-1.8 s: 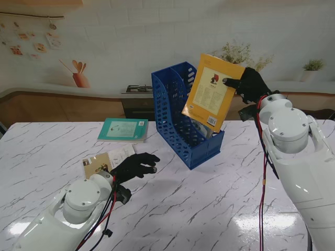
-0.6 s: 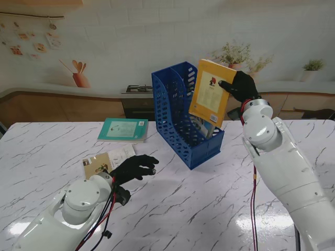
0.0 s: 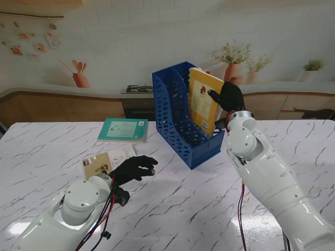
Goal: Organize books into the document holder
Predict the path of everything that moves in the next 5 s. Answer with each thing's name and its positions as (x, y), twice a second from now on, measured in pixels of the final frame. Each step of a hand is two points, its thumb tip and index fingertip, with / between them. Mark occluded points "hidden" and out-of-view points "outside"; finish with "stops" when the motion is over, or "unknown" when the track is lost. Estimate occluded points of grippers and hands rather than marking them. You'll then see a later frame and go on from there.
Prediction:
yellow book: (205, 102) (204, 106) (203, 112) (202, 117) (203, 120) (204, 121) stops
left hand: (154, 172)/(157, 163) (153, 172)/(156, 163) (153, 173)/(156, 163) (152, 173)/(155, 163) (153, 172)/(156, 163) (153, 172)/(156, 163) (151, 171)/(154, 162) (144, 170)/(146, 160) (137, 168)/(139, 158) (129, 163)/(129, 153) (124, 163)/(124, 158)
right hand: (208, 92)/(219, 85) (208, 100)/(218, 91) (209, 107)/(217, 95) (208, 110)/(214, 99) (208, 110)/(213, 99) (209, 109)/(215, 98) (209, 122)/(214, 111) (207, 147)/(209, 135) (205, 160)/(204, 149) (203, 167)/(202, 156) (202, 167)/(202, 157)

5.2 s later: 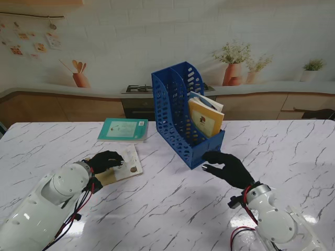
tan and white book: (113, 167) (126, 181) (140, 193) (150, 202) (150, 202) (151, 203) (157, 207) (169, 215) (169, 215) (169, 215) (173, 215)
left hand: (123, 163)/(122, 160) (137, 176)/(135, 173) (151, 184)/(150, 181) (165, 189)/(163, 186) (143, 174)/(142, 170) (140, 176)/(138, 173) (154, 175)/(152, 172) (178, 177)/(180, 176) (163, 165)/(161, 162) (144, 186)/(141, 191) (154, 194)/(153, 202)
right hand: (203, 167)/(203, 157) (202, 169)/(201, 159) (202, 171)/(200, 162) (202, 173)/(199, 164) (200, 172)/(198, 164) (199, 172)/(197, 164) (199, 173)/(196, 166) (199, 179)/(195, 173) (193, 185)/(188, 179) (185, 189)/(181, 184) (181, 193)/(176, 190)

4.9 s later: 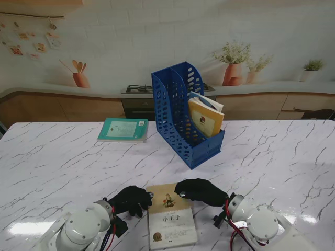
tan and white book: (171, 215) (181, 214) (188, 214) (189, 213) (189, 212) (188, 213) (188, 213) (188, 213) (190, 214) (188, 215) (183, 206)
left hand: (152, 195)/(151, 203) (164, 190)/(163, 199) (175, 186)/(175, 195) (171, 183)/(171, 188) (161, 184)/(158, 189) (164, 184)/(159, 193) (164, 183)/(161, 193) (164, 182)/(162, 193) (168, 184)/(166, 193) (172, 192)/(171, 185) (171, 186)/(170, 172)
right hand: (181, 194)/(175, 190) (185, 191)/(180, 188) (191, 189)/(187, 186) (194, 186)/(194, 183) (197, 187)/(205, 188) (194, 189)/(205, 192) (192, 189)/(203, 193) (192, 189)/(203, 193) (191, 188)/(202, 192) (189, 189)/(200, 192) (193, 185)/(198, 179)

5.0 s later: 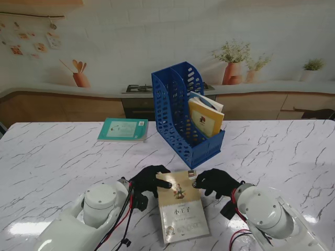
tan and white book: (183, 206) (178, 189) (180, 181) (183, 175) (184, 173) (185, 175) (186, 174) (187, 169) (191, 148) (200, 125) (209, 114)
left hand: (171, 186)/(170, 172) (169, 171)/(168, 156) (171, 163)/(172, 146) (175, 156)/(176, 139) (177, 153)/(178, 135) (180, 154)/(182, 135) (182, 152)/(184, 134) (182, 147)/(183, 130) (171, 141)/(174, 125) (160, 143)/(164, 128) (156, 147)/(158, 134)
right hand: (193, 185)/(198, 179) (198, 164)/(200, 155) (193, 145)/(193, 131) (184, 146)/(182, 130) (185, 153)/(183, 136) (185, 158)/(185, 138) (185, 153)/(188, 138) (188, 145)/(193, 134) (194, 124)/(201, 117) (205, 102)/(212, 96) (214, 90)/(222, 85)

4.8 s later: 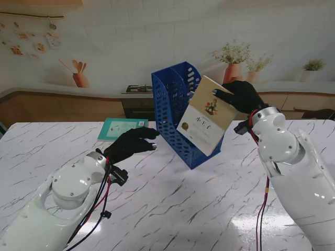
tan and white book: (208, 116) (211, 111) (214, 106) (215, 104) (212, 107) (208, 109) (207, 115) (206, 118) (206, 122) stops
left hand: (156, 146)/(159, 133) (155, 149)/(158, 136) (154, 152)/(157, 139) (152, 153)/(156, 141) (151, 153)/(155, 142) (150, 153)/(154, 142) (150, 154)/(153, 143) (150, 154)/(154, 143) (150, 154)/(154, 143) (150, 155)/(153, 144) (148, 156)/(152, 146)
right hand: (213, 92)/(221, 86) (215, 87)/(223, 82) (216, 82)/(224, 77) (215, 81)/(223, 76) (210, 85)/(217, 79) (204, 89)/(211, 82) (202, 97)/(208, 90) (202, 103)/(208, 94) (202, 106)/(208, 96) (203, 107)/(208, 99) (202, 121)/(207, 111)

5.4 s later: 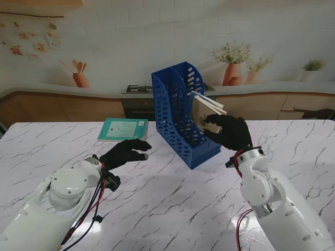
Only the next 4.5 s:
teal book: (123, 130) (123, 130) (123, 130) (123, 130) (123, 130) (123, 130) (124, 133) (125, 143) (125, 146) (125, 146)
left hand: (147, 157)/(151, 147) (148, 155)/(151, 145) (142, 152)/(144, 142) (135, 148)/(136, 139) (129, 144)/(128, 136) (126, 143)/(124, 136) (128, 149)/(126, 144) (130, 159)/(128, 156) (130, 162)/(128, 159) (126, 153)/(124, 151)
right hand: (201, 131)/(206, 120) (204, 150)/(208, 139) (204, 159)/(206, 149) (203, 159)/(206, 150) (203, 159)/(206, 150) stops

